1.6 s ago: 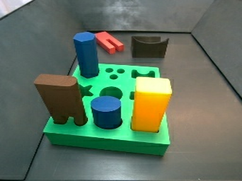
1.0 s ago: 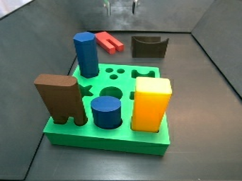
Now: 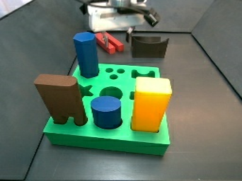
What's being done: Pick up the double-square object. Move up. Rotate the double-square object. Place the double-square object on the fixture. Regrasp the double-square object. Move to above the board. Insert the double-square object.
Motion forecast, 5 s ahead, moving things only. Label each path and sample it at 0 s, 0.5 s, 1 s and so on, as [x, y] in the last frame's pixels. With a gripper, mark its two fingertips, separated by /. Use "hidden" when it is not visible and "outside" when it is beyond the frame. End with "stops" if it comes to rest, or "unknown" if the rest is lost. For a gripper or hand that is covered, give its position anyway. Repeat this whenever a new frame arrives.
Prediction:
red double-square block: [108, 42] [108, 42] [107, 42] [107, 39] [106, 32] [105, 25] [105, 18] [107, 17] [111, 17] [115, 17] [119, 19]
gripper: [127, 43]/[109, 47] [124, 48]/[106, 52] [118, 48]/[110, 50] [118, 48]/[110, 50] [119, 43]/[110, 45] [116, 32]/[107, 34] [113, 22]/[104, 24] [114, 23]/[104, 23] [114, 24]/[104, 23] [113, 24]/[105, 22] [112, 25]/[106, 22]

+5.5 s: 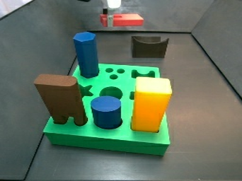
red double-square block: [122, 20] [123, 22] [122, 23] [120, 25] [116, 26] [112, 27] [108, 30] [108, 41] [108, 50] stops
gripper: [110, 25]/[108, 22] [109, 25]/[109, 22] [107, 25]/[111, 22] [106, 25]/[112, 22] [105, 24]/[113, 23] [104, 24]/[114, 23] [104, 25]/[114, 25] [104, 36]/[113, 36] [105, 44]/[114, 44] [100, 42]/[120, 42] [99, 31]/[120, 30]

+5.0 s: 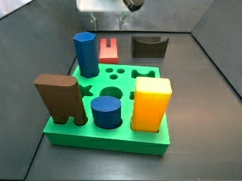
gripper: [99, 31]/[120, 30] [97, 22]/[119, 20] [99, 27]/[118, 23] [101, 28]/[116, 22] [104, 29]/[112, 21] [108, 29]/[109, 21] [112, 29]/[105, 21] [116, 28]/[102, 22] [118, 27]/[100, 23] [119, 26]/[98, 24] [119, 26]/[98, 26]

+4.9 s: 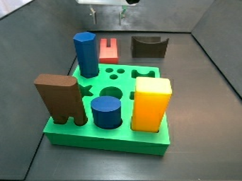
red double-square block: [109, 51] [109, 51] [109, 51] [108, 50] [106, 42] [106, 30] [105, 17] [105, 5] [111, 8] [122, 11] [134, 10]
gripper: [119, 25]/[98, 25] [119, 35]/[98, 34] [119, 43]/[99, 42] [114, 47]/[105, 46] [114, 38]/[104, 37] [114, 27]/[104, 27] [114, 13]/[103, 13] [113, 0]/[102, 0] [121, 5]/[110, 5] [132, 8]/[120, 7] [141, 8]/[129, 8]

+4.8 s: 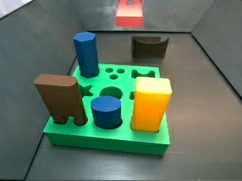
red double-square block: [129, 12] [140, 6] [146, 0] [148, 7] [151, 13] [153, 22] [152, 34] [152, 39] stops
gripper: [137, 8]/[125, 8] [145, 5]/[133, 5] [149, 2]/[138, 2] [155, 2]/[144, 2] [155, 14]/[144, 14] [153, 32]/[143, 32] [153, 46]/[144, 46] [160, 44]/[139, 44] [163, 30]/[140, 30] [168, 15]/[144, 14] outside

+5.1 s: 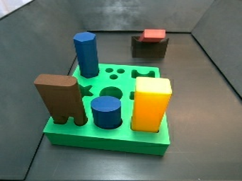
red double-square block: [151, 40] [151, 40] [151, 40] [151, 40] [151, 40] [151, 40] [151, 40] [151, 40] [152, 33] [153, 19] [154, 4]
gripper: outside outside outside outside outside outside [170, 8]/[143, 7] [166, 29]/[142, 30] [159, 35]/[148, 35] [160, 19]/[148, 20] outside

